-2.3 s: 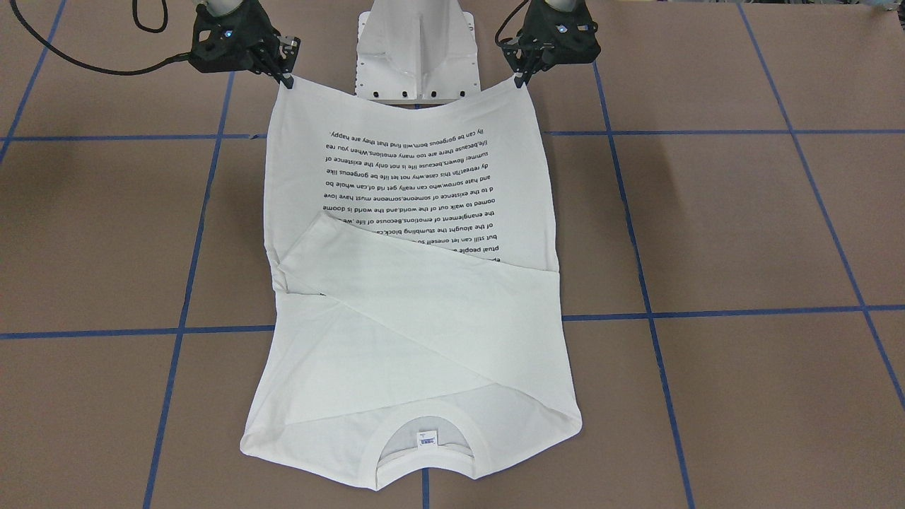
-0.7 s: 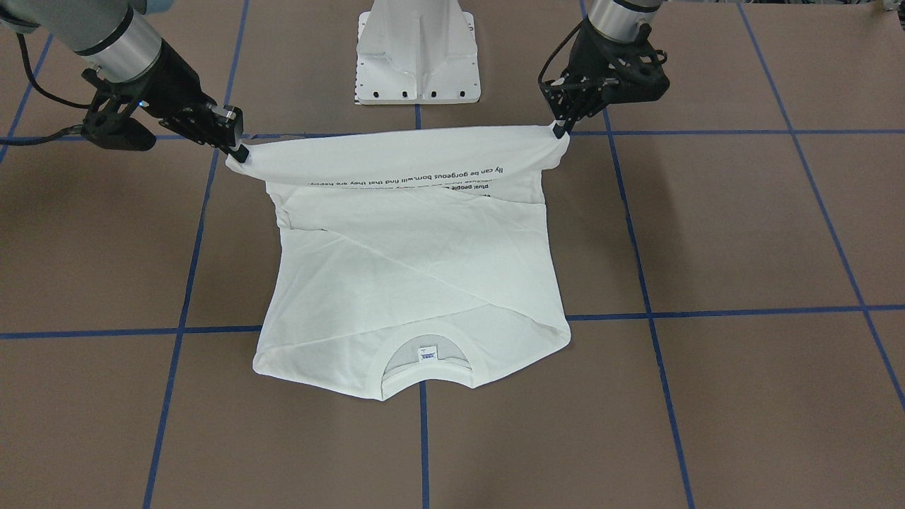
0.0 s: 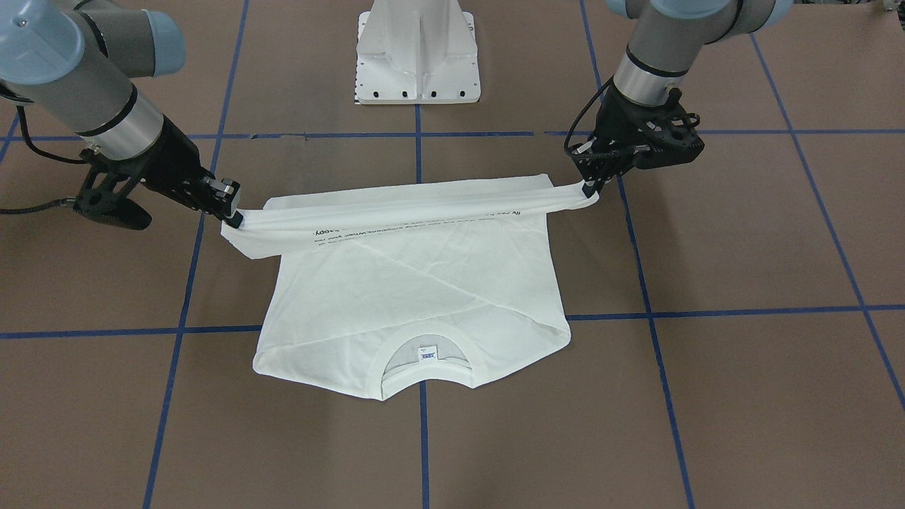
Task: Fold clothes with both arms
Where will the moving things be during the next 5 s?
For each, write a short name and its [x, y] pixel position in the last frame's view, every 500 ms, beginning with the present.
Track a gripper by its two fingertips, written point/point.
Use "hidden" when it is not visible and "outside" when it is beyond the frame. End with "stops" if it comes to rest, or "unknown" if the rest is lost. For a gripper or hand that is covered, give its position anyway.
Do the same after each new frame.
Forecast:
white T-shirt: [413, 283] [413, 287] [413, 291] [414, 295] [418, 297] [421, 300] [421, 300] [421, 300] [421, 300] [421, 300] [404, 289]
robot's left gripper: [584, 220]/[582, 220] [583, 267]/[582, 268] [576, 312]/[574, 312] [578, 332]/[577, 332] [582, 339]/[581, 339] [583, 338]/[576, 340] [608, 331]/[566, 343] [615, 331]/[571, 343] stops
robot's right gripper: [244, 247]/[243, 247] [261, 276]/[259, 275] [271, 306]/[269, 306] [271, 327]/[270, 327] [275, 343]/[273, 342] [279, 345]/[271, 342] [289, 345]/[242, 335] [289, 276]/[244, 267] [311, 239]/[267, 229] [313, 233]/[271, 223] [286, 231]/[280, 229]

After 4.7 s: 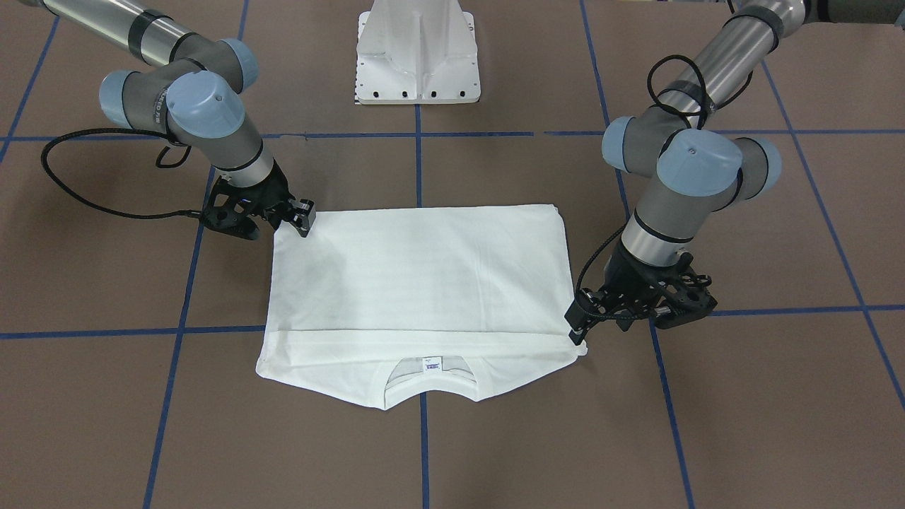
white T-shirt: [421, 300] [394, 282] [366, 265] [348, 236] [333, 204] [318, 172] [314, 164] stops
robot's left gripper: [619, 329]/[575, 341] [622, 331]/[579, 344] [621, 331]/[577, 343] [624, 332]/[580, 344] [630, 331]/[586, 344] [628, 329]/[583, 341] [617, 322]/[572, 332] [544, 242]/[497, 245] [484, 164]/[443, 171] [478, 144]/[441, 153] [477, 149]/[439, 158]
robot's right gripper: [307, 234]/[277, 226] [274, 223]/[273, 223] [239, 176]/[238, 175] [254, 93]/[253, 93] [258, 41]/[258, 40] [261, 33]/[257, 29] [283, 55]/[252, 25] [297, 92]/[258, 61] [266, 127]/[220, 101] [257, 148]/[205, 126] [258, 154]/[207, 133]

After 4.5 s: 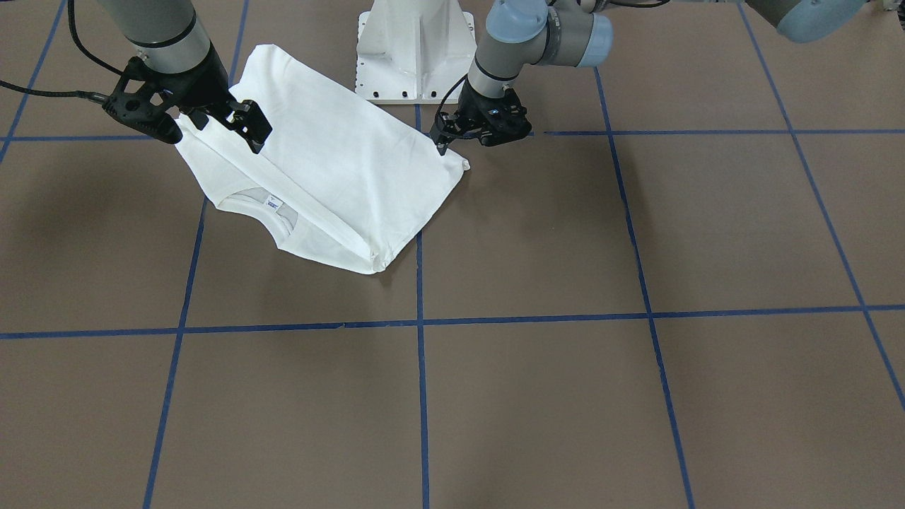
white T-shirt: [314, 164] [314, 164] [314, 164] [313, 164] [313, 164] [335, 189] [362, 217] [383, 246] [398, 274] [411, 298] [414, 303]
robot's left gripper: [478, 144]/[441, 153] [477, 149]/[439, 159] [474, 156]/[438, 165] [466, 165]/[441, 171] [453, 170]/[450, 170] [460, 188]/[458, 189] [493, 238]/[490, 239] [520, 302]/[518, 303] [522, 369]/[519, 370] [509, 402]/[505, 403] [545, 412]/[505, 420]
robot's right gripper: [258, 149]/[206, 127] [258, 154]/[206, 134] [256, 155]/[205, 134] [255, 155]/[203, 134] [254, 155]/[203, 134] [248, 159]/[197, 137] [242, 183]/[191, 163] [240, 197]/[189, 180] [239, 197]/[189, 182] [240, 197]/[189, 182] [241, 203]/[189, 189]

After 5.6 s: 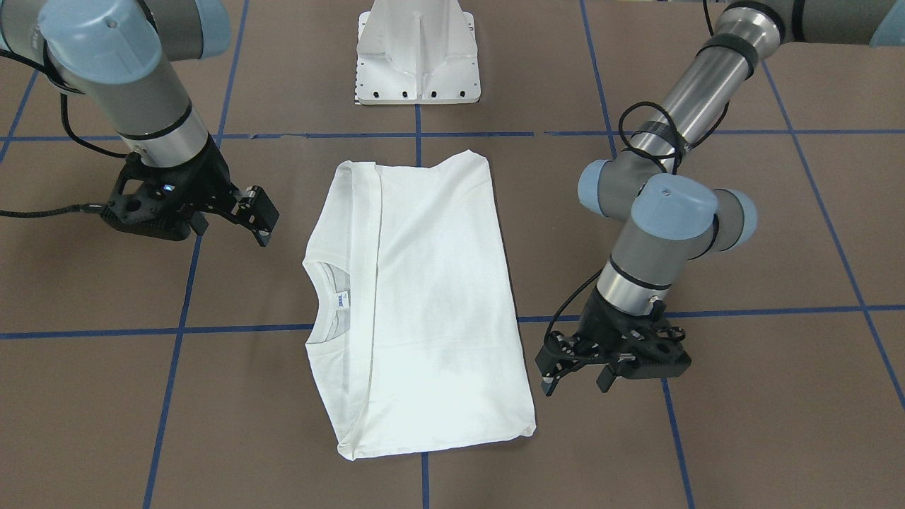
robot's left gripper: [598, 390]/[546, 393] [625, 327]/[575, 323] [627, 307]/[577, 302] [633, 283]/[586, 276] [633, 281]/[586, 274] [631, 282]/[585, 275] [628, 282]/[581, 275] [626, 282]/[579, 276] [619, 279]/[573, 274] stops
robot's right gripper: [265, 241]/[207, 232] [325, 279]/[267, 270] [385, 283]/[330, 276] [389, 276]/[339, 270] [381, 278]/[331, 274] [376, 279]/[326, 275] [366, 283]/[316, 278] [330, 277]/[277, 274] [310, 267]/[256, 266] [340, 244]/[287, 243] [364, 233]/[314, 231]

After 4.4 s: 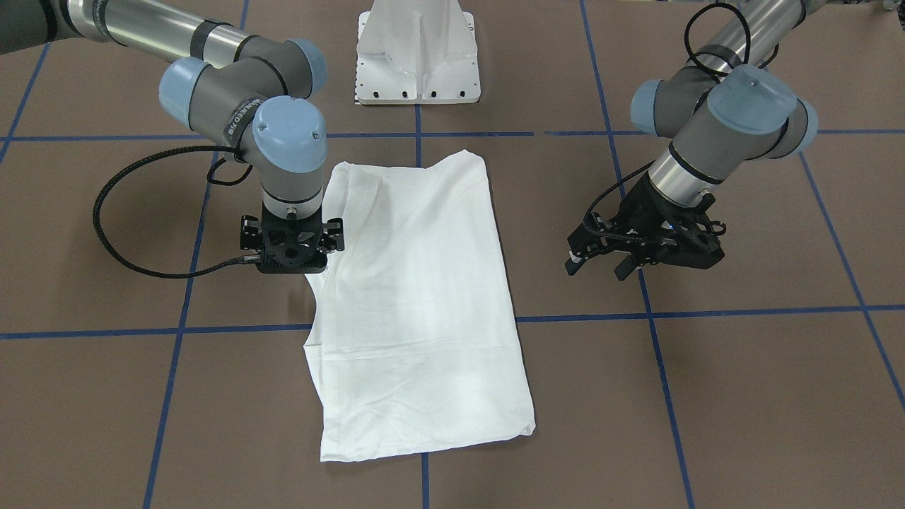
robot's left gripper: [615, 277]/[569, 272] [615, 277]/[569, 272] [614, 278]/[568, 272] [614, 279]/[568, 273] [614, 280]/[569, 275] [612, 280]/[567, 275] [612, 280]/[567, 275] [610, 281]/[565, 275] [607, 280]/[562, 275] [600, 272]/[555, 267] [531, 205]/[493, 209]
robot's right gripper: [332, 249]/[279, 249] [362, 234]/[312, 232] [367, 240]/[318, 239] [364, 246]/[315, 244] [354, 231]/[304, 228] [359, 234]/[309, 231] [355, 236]/[307, 234] [338, 233]/[289, 230] [303, 214]/[252, 212] [305, 196]/[252, 196] [310, 176]/[254, 177]

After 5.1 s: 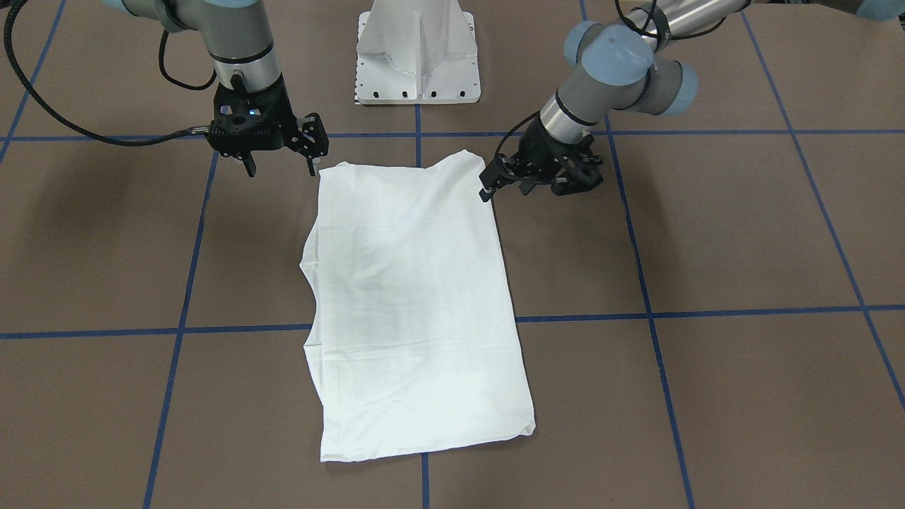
robot's left gripper: [520, 193]/[483, 199] [496, 162]/[463, 173] [487, 161]/[462, 171] [485, 161]/[459, 172] [478, 163]/[454, 172] [478, 167]/[457, 175] [476, 168]/[459, 175] [468, 168]/[465, 169] [461, 159]/[460, 159] stops
robot's right gripper: [312, 174]/[256, 174] [317, 167]/[261, 169] [316, 167]/[261, 169] [315, 169]/[259, 170] [315, 169]/[259, 170] [314, 170]/[258, 171] [314, 170]/[258, 171] [315, 169]/[259, 170] [332, 158]/[281, 154] [360, 168]/[318, 152] [363, 183]/[324, 163]

